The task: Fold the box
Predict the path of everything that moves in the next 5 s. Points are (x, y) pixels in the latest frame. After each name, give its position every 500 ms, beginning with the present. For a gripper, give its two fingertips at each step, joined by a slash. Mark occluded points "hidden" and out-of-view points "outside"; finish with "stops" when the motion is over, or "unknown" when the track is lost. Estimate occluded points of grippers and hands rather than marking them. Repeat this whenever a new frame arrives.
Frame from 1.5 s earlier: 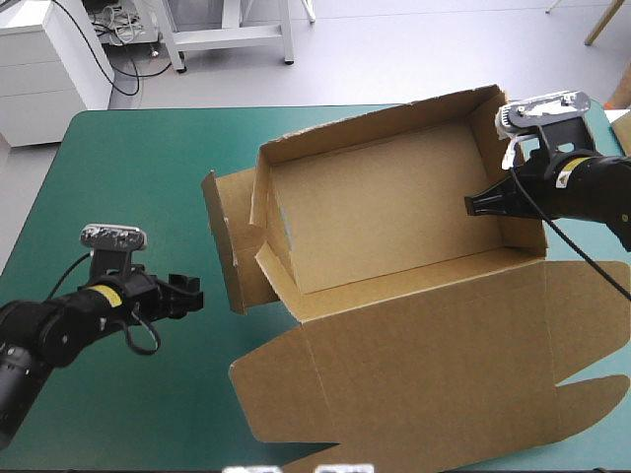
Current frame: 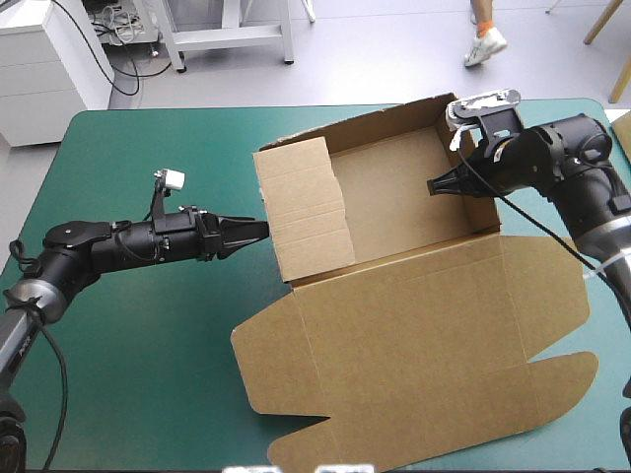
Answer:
brown cardboard box: (406, 290) (392, 290) (355, 285) (344, 291) (337, 312) (336, 322) (337, 320) stops
left gripper: (269, 227)/(269, 233) (264, 215)/(264, 221) (247, 200)/(246, 205) (233, 211)/(222, 214) (240, 224)/(229, 227) (247, 229)/(235, 232) (249, 227)/(235, 231) (250, 202)/(233, 206) (188, 150)/(183, 179) (133, 216)/(122, 237) (130, 343)/(121, 352)
right gripper: (461, 185)/(473, 185) (445, 185)/(457, 185) (416, 184)/(427, 184) (406, 190)/(418, 190) (396, 210)/(408, 210) (392, 217)/(404, 217) (392, 212)/(405, 212) (395, 187)/(409, 187) (400, 183)/(418, 182) (389, 205)/(411, 199) (390, 210)/(404, 207)

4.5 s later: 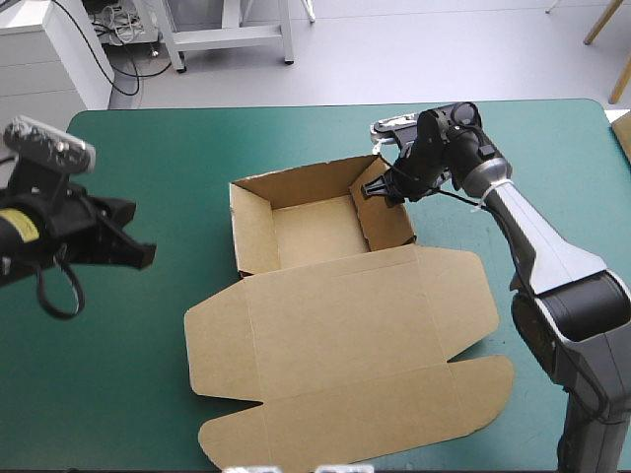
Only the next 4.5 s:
brown cardboard box: (340, 316) (340, 316) (386, 303) (459, 283) (530, 262) (535, 263) stops
left gripper: (133, 205)/(122, 227) (130, 332)/(121, 342) (128, 381)/(120, 387) (127, 384)/(118, 389) (126, 387)/(117, 391) (126, 387)/(117, 391) (127, 387)/(118, 391) (129, 387)/(120, 391) stops
right gripper: (388, 204)/(412, 198) (390, 210)/(405, 206) outside outside outside outside outside outside outside (555, 379)/(566, 379)

